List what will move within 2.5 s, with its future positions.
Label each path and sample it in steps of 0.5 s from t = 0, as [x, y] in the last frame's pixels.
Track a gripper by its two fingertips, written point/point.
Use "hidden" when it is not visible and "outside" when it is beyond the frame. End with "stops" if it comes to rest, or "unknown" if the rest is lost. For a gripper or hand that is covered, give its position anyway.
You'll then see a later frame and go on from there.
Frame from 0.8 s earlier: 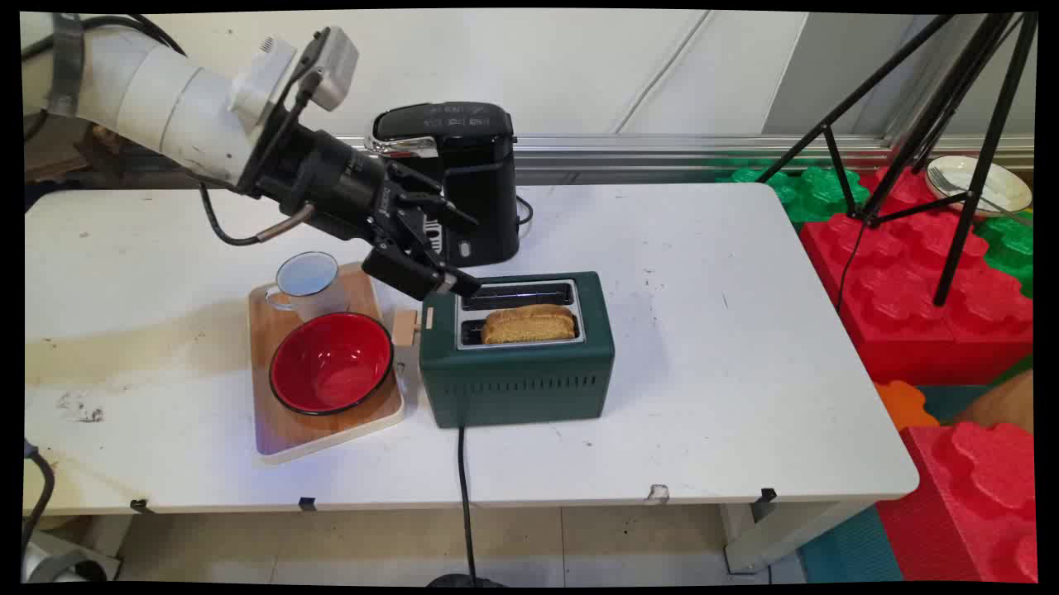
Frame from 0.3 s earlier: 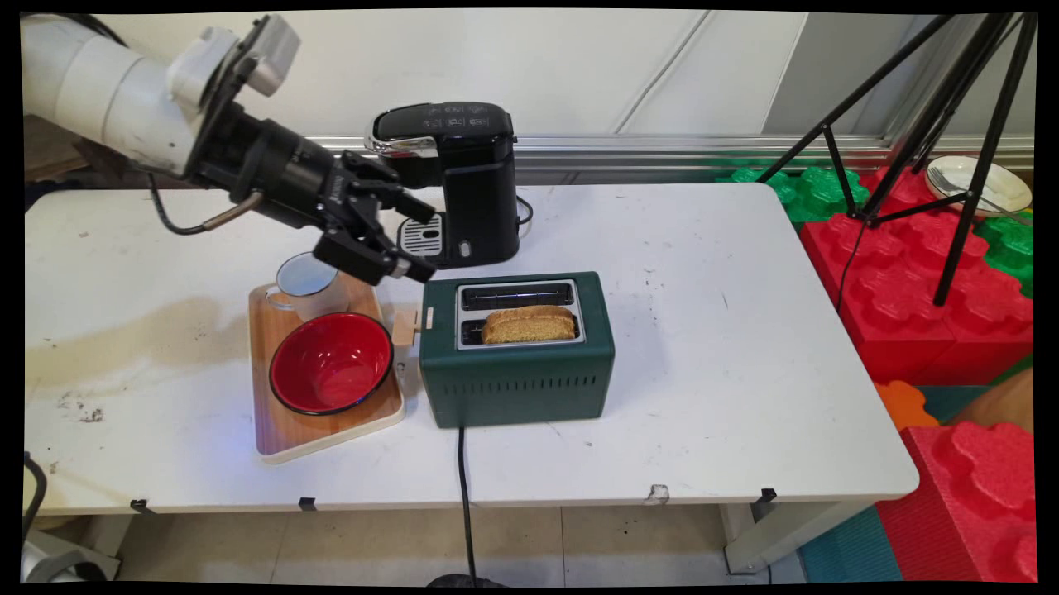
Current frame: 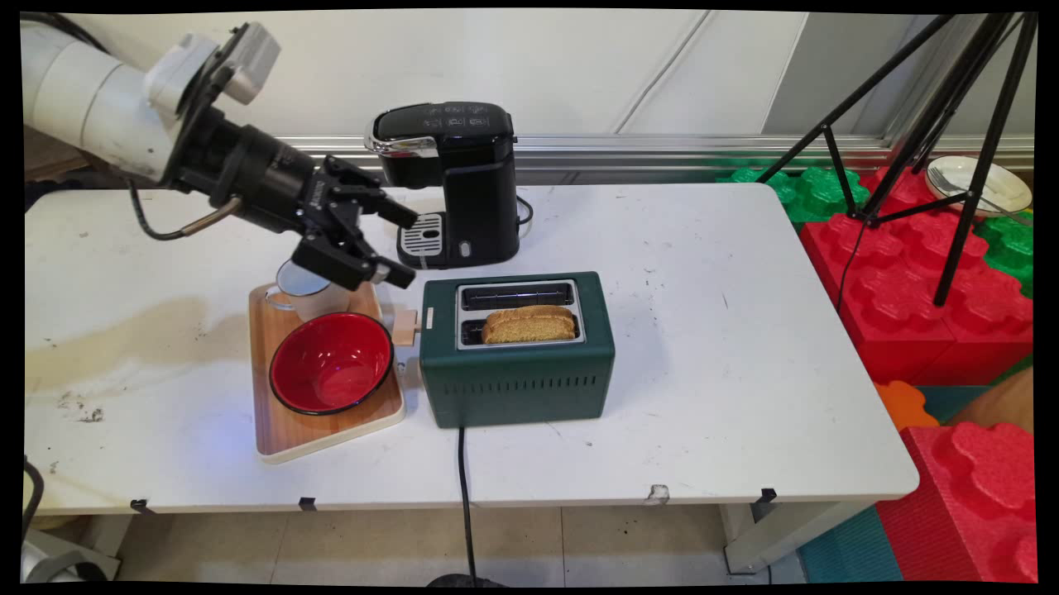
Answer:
black robot gripper: [410, 279]/[414, 220] [382, 290]/[387, 234] [377, 297]/[382, 264] [374, 304]/[379, 295] [387, 315]/[392, 308] [402, 327]/[407, 320]

